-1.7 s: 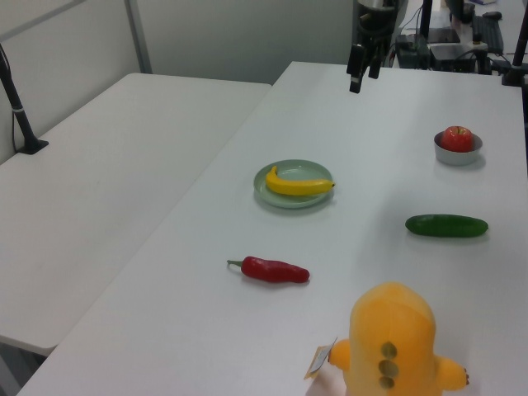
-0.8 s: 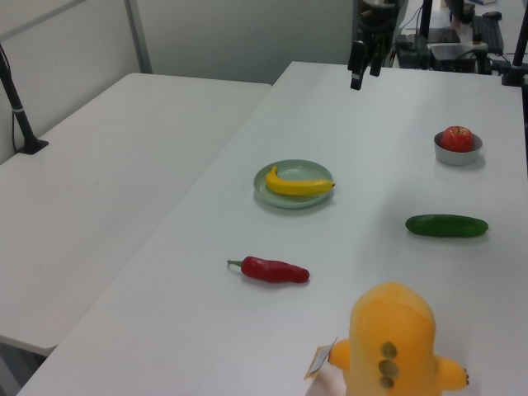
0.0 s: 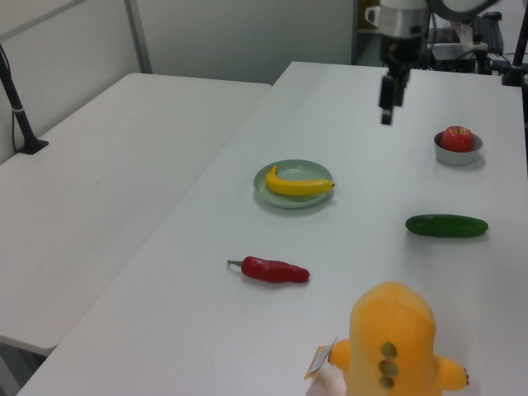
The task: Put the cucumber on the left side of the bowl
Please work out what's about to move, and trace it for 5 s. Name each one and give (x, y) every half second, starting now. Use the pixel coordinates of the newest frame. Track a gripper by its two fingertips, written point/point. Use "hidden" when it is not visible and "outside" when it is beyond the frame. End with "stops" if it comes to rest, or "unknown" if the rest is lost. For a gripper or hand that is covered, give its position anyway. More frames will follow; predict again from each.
green cucumber: (446, 226) (446, 226) (446, 226) (446, 226) (446, 226) (446, 226) (447, 228) (447, 228) (446, 215) (445, 193) (444, 176)
gripper: (398, 109)/(387, 125) (438, 144)/(433, 163) (451, 177)/(448, 199) (443, 202)/(440, 224) (434, 210)/(430, 233) (435, 214)/(432, 237) (436, 226)/(435, 240) (435, 227)/(434, 239) (433, 217)/(431, 229) (432, 181)/(429, 191) (431, 176)/(429, 186)

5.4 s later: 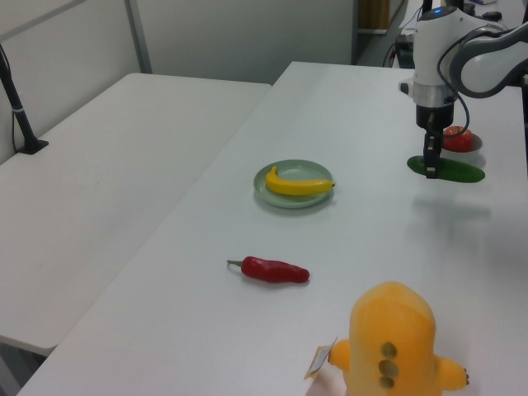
gripper: (434, 168)/(431, 178) (439, 164)/(436, 174) (441, 168)/(438, 177) (443, 164)/(440, 174) (447, 158)/(441, 172) (443, 153)/(435, 171) (434, 144)/(426, 162) (409, 113)/(398, 127) (405, 84)/(393, 99) (401, 90)/(388, 105) (399, 92)/(384, 107)

